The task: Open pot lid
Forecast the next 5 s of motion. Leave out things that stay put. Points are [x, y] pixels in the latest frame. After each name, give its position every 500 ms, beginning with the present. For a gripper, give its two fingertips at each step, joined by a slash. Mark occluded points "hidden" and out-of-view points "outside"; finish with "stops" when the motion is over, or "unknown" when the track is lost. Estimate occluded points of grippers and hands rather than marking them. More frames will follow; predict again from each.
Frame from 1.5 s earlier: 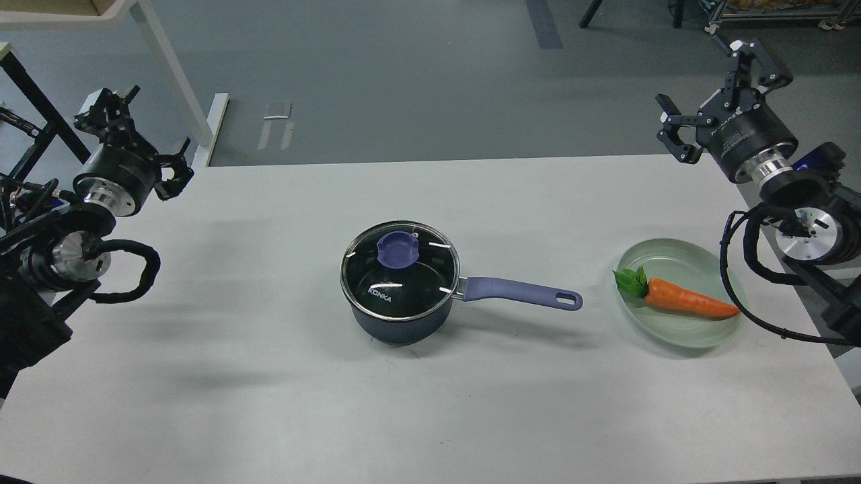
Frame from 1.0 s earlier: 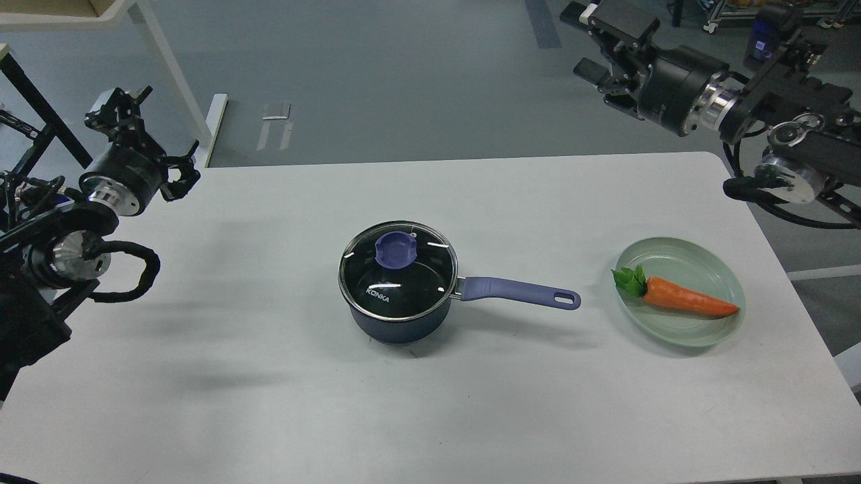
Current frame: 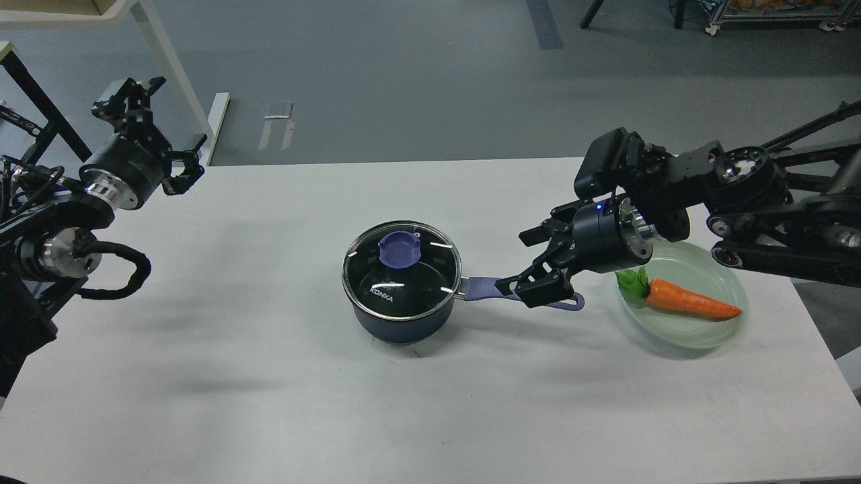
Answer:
glass lid with purple knob: [400, 270] [400, 270] [405, 262] [402, 262] [404, 263] [401, 265] [402, 265] [384, 248] [361, 228] [227, 261] [197, 290]
robot's left gripper: [161, 81]/[200, 133] [147, 79]/[187, 132] [188, 69]/[215, 125] [341, 89]/[322, 121] [412, 220]/[378, 185] [412, 251]/[381, 212] [409, 269]/[385, 235] [405, 252]/[390, 232] [379, 234]/[366, 217] [235, 244]/[218, 232] [196, 287]/[178, 275]
robot's right gripper: [500, 286]/[522, 245] [514, 308]/[523, 276] [512, 298]/[516, 286] [511, 296]/[515, 285] [512, 298]/[516, 287] [510, 300]/[514, 288] [510, 300]/[514, 288] [510, 300]/[514, 288] [513, 299]/[517, 286] stops

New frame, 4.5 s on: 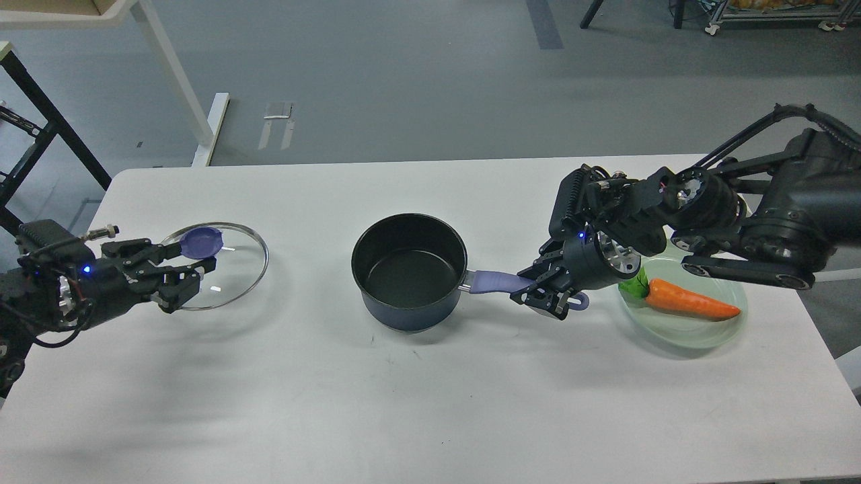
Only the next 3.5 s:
glass lid with purple knob: [213, 265] [195, 293] stops
robot's left gripper: [224, 253]/[207, 240] [196, 292]/[178, 279] [198, 303]/[162, 278] [174, 259]/[127, 245] [151, 98]/[136, 137] [216, 74]/[229, 124] [181, 58]/[223, 106] unknown
robot's right gripper: [518, 297]/[522, 284] [518, 298]/[522, 285] [518, 308]/[530, 272] [506, 261]/[532, 220] [578, 45]/[606, 69] outside/[703, 48] [728, 49]/[668, 94] unknown

